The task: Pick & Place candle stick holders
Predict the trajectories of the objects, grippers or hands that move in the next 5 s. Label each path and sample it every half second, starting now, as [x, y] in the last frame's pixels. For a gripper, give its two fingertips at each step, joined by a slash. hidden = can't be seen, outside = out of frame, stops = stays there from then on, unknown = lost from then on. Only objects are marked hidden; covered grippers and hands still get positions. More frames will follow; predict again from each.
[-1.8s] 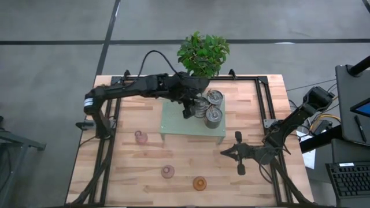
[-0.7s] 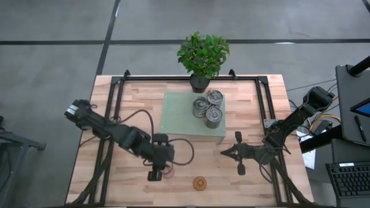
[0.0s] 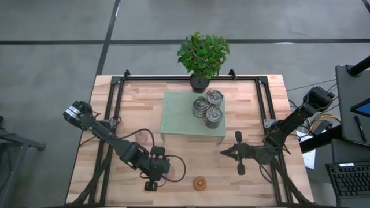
pink glass candlestick holder: [168, 172] [168, 172] [168, 172] [168, 172] [171, 178] [171, 173] [171, 160] [175, 132] [181, 104] [183, 96] hidden
robot's left gripper: [166, 171]/[165, 177] [167, 169]/[166, 175] [167, 171]/[166, 176] [167, 172]/[166, 173] [170, 174]/[170, 174] [170, 171]/[170, 171] [171, 166]/[171, 166] [175, 132]/[175, 132] [175, 93]/[175, 93] [179, 92]/[179, 92] [182, 93]/[182, 94]

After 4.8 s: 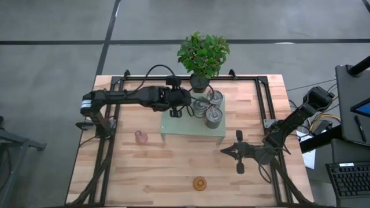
amber glass candlestick holder: [199, 184] [199, 184] [199, 184] [199, 184] [199, 184] [199, 184] [199, 184] [199, 184] [199, 182] [197, 181] [193, 174]
robot's left gripper: [182, 93]/[182, 93] [183, 93]/[183, 95] [184, 92]/[185, 98] [187, 100]/[188, 106] [185, 139]/[185, 145] [190, 165]/[190, 171] [194, 180]/[193, 186] [202, 183]/[199, 189] [201, 183]/[198, 188] [199, 180]/[198, 181] [194, 175]/[194, 176]
robot's right gripper: [221, 151]/[221, 151] [221, 151]/[221, 151] [221, 151]/[221, 151] [221, 151]/[221, 151] [220, 157]/[220, 157] [212, 174]/[212, 174] [212, 184]/[212, 184] [216, 176]/[216, 176] [220, 171]/[220, 171] stops

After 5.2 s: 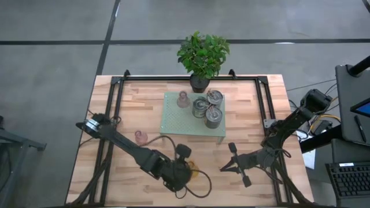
amber glass candlestick holder: [190, 170] [189, 133] [184, 114] stops
robot's left gripper: [190, 168]/[190, 168] [184, 132]/[184, 132] [182, 111]/[182, 111] [182, 111]/[182, 112] [183, 109]/[183, 113] [181, 110]/[181, 114] [149, 125]/[150, 129] [136, 134]/[137, 138] [134, 135]/[134, 138] [139, 132]/[140, 136] [139, 133]/[140, 137]

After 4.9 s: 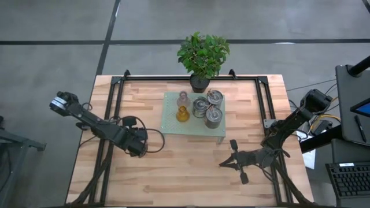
pink glass candlestick holder: [141, 138] [141, 138] [141, 134] hidden [160, 105] hidden hidden hidden [171, 107] stops
robot's left gripper: [139, 133]/[140, 137] [139, 135]/[139, 136] [141, 134]/[142, 135] [147, 120]/[147, 120] [157, 105]/[157, 106] [167, 104]/[168, 105] [170, 103]/[170, 105] [170, 101]/[171, 106] [171, 96]/[172, 102] [172, 128]/[172, 129] [159, 133]/[159, 133]
robot's right gripper: [220, 165]/[220, 165] [219, 164]/[219, 164] [219, 164]/[219, 164] [219, 163]/[219, 163] [219, 162]/[219, 162] [219, 162]/[219, 162] [219, 162]/[219, 162] [219, 162]/[219, 162] [219, 162]/[219, 162] [220, 161]/[220, 161] [226, 145]/[226, 145]

